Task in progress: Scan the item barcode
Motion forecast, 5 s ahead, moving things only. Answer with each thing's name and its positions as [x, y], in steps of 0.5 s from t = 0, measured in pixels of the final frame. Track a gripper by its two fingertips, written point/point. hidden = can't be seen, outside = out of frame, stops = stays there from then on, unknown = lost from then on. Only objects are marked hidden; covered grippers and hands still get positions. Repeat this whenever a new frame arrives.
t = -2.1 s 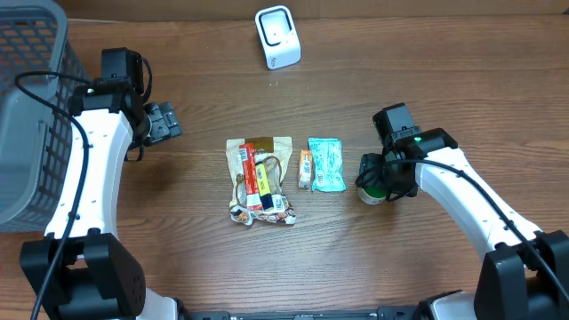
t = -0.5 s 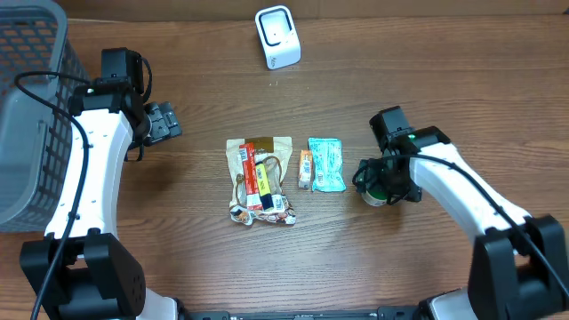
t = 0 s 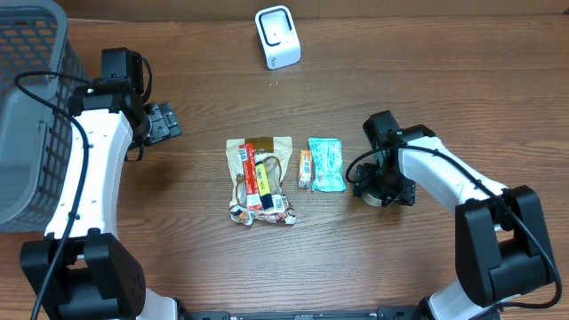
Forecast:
robot's right gripper: [361, 196]/[395, 201] [361, 194]/[394, 199] [360, 187]/[394, 192] [360, 188]/[392, 193] [361, 189]/[391, 193] [360, 190]/[393, 195] [364, 193]/[391, 202] [364, 193]/[392, 201] [363, 183]/[387, 196] [360, 173]/[391, 188] [356, 179]/[388, 186]

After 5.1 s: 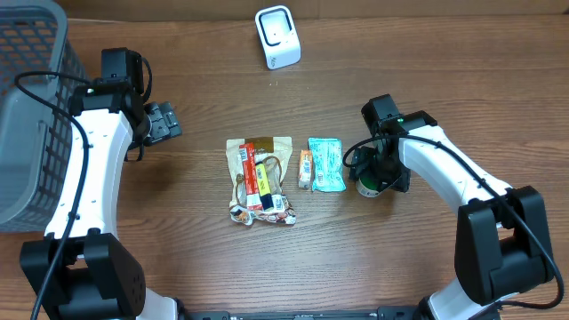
jar with green lid: [372, 181] [372, 181] [372, 181] [372, 181] [372, 182] [375, 188] [369, 187] [356, 181] [342, 175] stops
robot's right gripper: [357, 178]/[388, 185] [354, 173]/[390, 190] [353, 170]/[384, 191] [357, 173]/[384, 192] [358, 177]/[382, 196] [362, 188]/[382, 204] [342, 175]/[358, 197] [324, 168]/[336, 194] [320, 164]/[331, 191] stops

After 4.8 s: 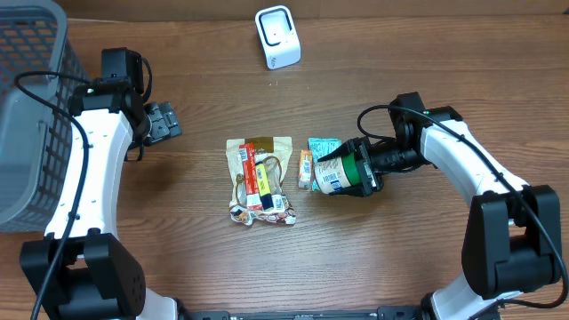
jar with green lid: [340, 173] [342, 173] [364, 170] [373, 138] [377, 98] hidden hidden hidden hidden [285, 18] [285, 17]
robot's right gripper: [320, 164]/[331, 191] [323, 165]/[334, 191] [355, 166]/[372, 186] [356, 156]/[375, 173] [361, 89]/[387, 103] [320, 30]/[350, 32] outside outside [277, 15]/[300, 13] [274, 17]/[296, 15] [273, 19]/[295, 17]

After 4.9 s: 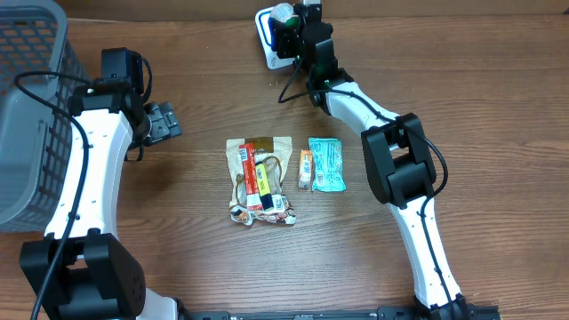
jar with green lid: [285, 17] hidden hidden hidden hidden hidden [424, 161] stops
robot's right gripper: [274, 21]/[295, 19] [274, 12]/[295, 10] outside [350, 13]/[382, 14] [394, 117]/[422, 119] [404, 149]/[431, 152] [409, 160]/[442, 166] [407, 157]/[446, 164] [410, 88]/[452, 94] [355, 105]/[382, 111] [324, 151]/[342, 152]

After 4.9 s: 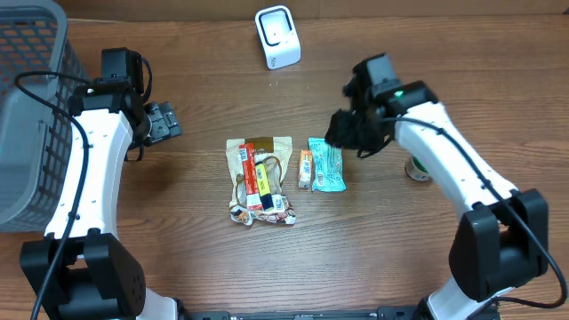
robot's right gripper: [327, 143]/[345, 144] [328, 161]/[338, 162] [331, 156]/[331, 156] [329, 157]/[329, 157] [318, 161]/[320, 161] [328, 154]/[336, 155] [331, 155]/[350, 155] [336, 168]/[356, 168] [355, 192]/[376, 193] [337, 145]/[348, 146] [337, 145]/[338, 145]

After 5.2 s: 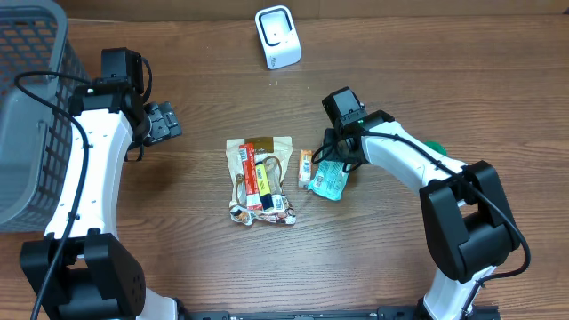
teal packet: [332, 172] [331, 175] [331, 175] [331, 175] [331, 175] [331, 175] [338, 159] [350, 104] [343, 32] [322, 6] hidden
small orange packet: [305, 169] [295, 165] stops
robot's right gripper: [339, 153]/[341, 153] [374, 173]/[376, 173] [340, 152]/[360, 152] [344, 167]/[369, 169] [342, 177]/[364, 179] [347, 179]/[348, 179] [355, 158]/[356, 158] [369, 113]/[370, 113] [370, 20]/[371, 20] [320, 8]/[323, 7] [306, 15]/[306, 15]

